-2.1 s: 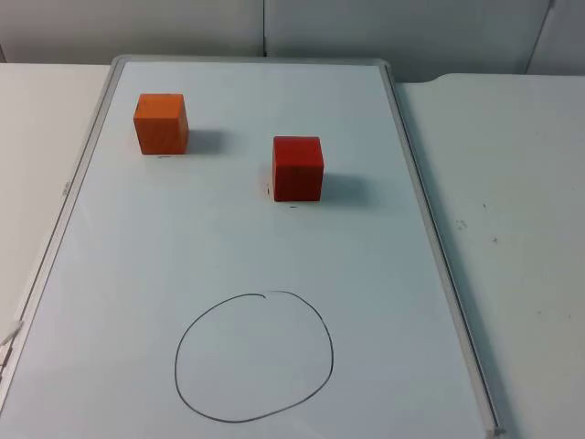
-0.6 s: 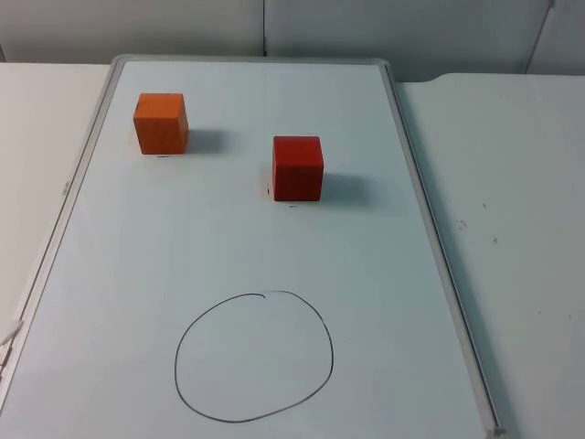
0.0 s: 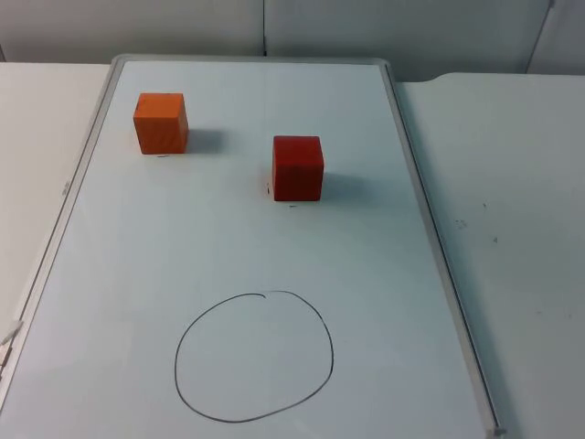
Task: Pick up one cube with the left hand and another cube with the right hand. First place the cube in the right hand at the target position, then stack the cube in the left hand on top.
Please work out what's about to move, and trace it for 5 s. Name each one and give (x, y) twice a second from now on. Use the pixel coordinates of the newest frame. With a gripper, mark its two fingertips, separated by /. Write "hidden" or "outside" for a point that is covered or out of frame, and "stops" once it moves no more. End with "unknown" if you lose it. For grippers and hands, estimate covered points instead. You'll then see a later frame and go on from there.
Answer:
orange cube: (161, 123) (161, 123) (161, 123) (158, 116) (152, 97) hidden hidden hidden hidden hidden hidden
robot's left gripper: outside (123, 80)/(193, 81) (141, 122)/(208, 124) (142, 130)/(206, 132) (142, 81)/(180, 82) outside stops
robot's right gripper: outside outside outside outside outside outside outside outside outside outside (266, 29)/(355, 36)

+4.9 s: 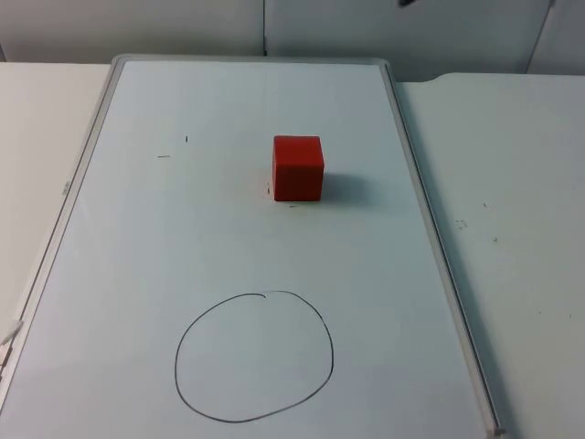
red cube: (298, 168) (298, 168) (298, 168) (298, 168) (298, 168) hidden hidden hidden hidden (576, 337) (481, 333)
robot's right gripper: outside/(374, 4) (257, 144)/(336, 149) (253, 157)/(325, 162) (259, 152)/(329, 160) (276, 165)/(317, 169) outside outside outside outside outside (534, 330)/(574, 268)

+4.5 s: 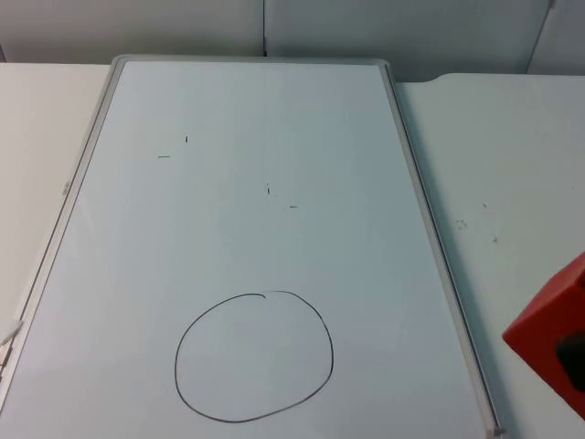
red cube: (576, 337) (481, 333) (387, 330) (292, 327) (269, 339) (263, 343) stops
robot's right gripper: outside (534, 330)/(574, 268) (267, 345)/(316, 290) (264, 353)/(307, 316) (230, 366)/(272, 330) (228, 369)/(269, 333) (227, 369)/(269, 333) (225, 372)/(273, 331) (213, 321)/(282, 268) outside outside

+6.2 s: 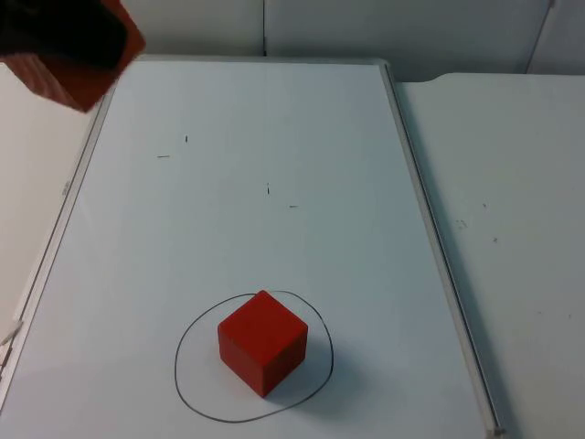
orange cube: (71, 38) (196, 187) (254, 262) (269, 286) (260, 298) (255, 312) (260, 305) (262, 307) (263, 309) (268, 316) (268, 316)
robot's left gripper: (64, 32)/(113, 44) (232, 201)/(278, 224) (274, 263)/(320, 291) (266, 276)/(313, 302) (252, 288)/(296, 318) (250, 306)/(292, 336) (253, 299)/(296, 329) (256, 300)/(298, 329) (240, 327)/(297, 369) (283, 102)/(354, 141) outside

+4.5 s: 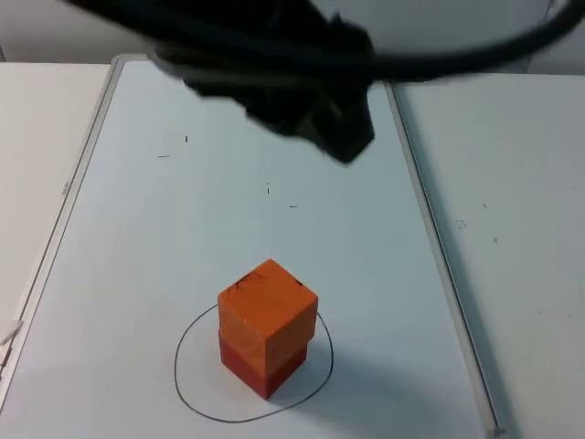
robot's left gripper: (283, 102)/(354, 141) outside stops

